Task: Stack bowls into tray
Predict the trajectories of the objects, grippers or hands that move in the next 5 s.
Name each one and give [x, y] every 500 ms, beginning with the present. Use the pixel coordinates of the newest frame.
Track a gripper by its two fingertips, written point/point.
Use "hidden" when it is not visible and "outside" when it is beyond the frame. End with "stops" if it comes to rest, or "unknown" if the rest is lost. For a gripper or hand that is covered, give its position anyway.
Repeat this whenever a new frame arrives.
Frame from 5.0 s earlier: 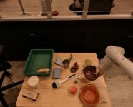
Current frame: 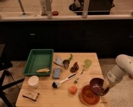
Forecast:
dark purple bowl: [99, 87] [99, 87] [100, 87] [100, 88] [100, 88] [100, 87] [100, 88] [98, 88] [95, 90] [94, 91] [94, 92]
robot's right gripper: [106, 90]/[103, 90] [106, 90]/[105, 90] [106, 90]/[105, 90] [107, 91]/[105, 91] [106, 91]/[105, 90] [107, 91]/[105, 91] [107, 91]/[105, 91] [104, 91]/[103, 91] [101, 92]/[100, 92] [100, 94]/[99, 94] [100, 94]/[99, 94]

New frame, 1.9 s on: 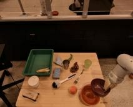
dark purple bowl: [100, 88] [100, 87] [101, 88] [98, 87] [96, 89] [95, 91] [94, 92] [94, 92] [93, 91] stops
robot's right gripper: [107, 91]/[105, 91] [107, 91]/[105, 91] [107, 91]/[105, 91] [105, 91]/[104, 90] [102, 92]/[100, 92] [100, 94]/[99, 94] [100, 94]/[99, 94] [99, 94]/[98, 94] [99, 94]/[98, 94] [98, 94]/[97, 94] [98, 94]/[96, 94]

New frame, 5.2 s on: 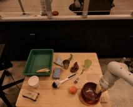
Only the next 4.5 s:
dark purple bowl: [92, 91] [92, 91] [92, 92] [92, 94] [92, 95] [92, 95] [92, 94] [91, 94] [91, 93] [91, 93]
robot's right gripper: [100, 94]/[95, 94] [104, 93]/[92, 93] [104, 94]/[92, 93] [104, 94]/[92, 93] [104, 94]/[92, 94] [103, 96]/[91, 95] [103, 97]/[90, 95] [102, 97]/[90, 95] [99, 97]/[93, 96] [97, 96]/[96, 96]

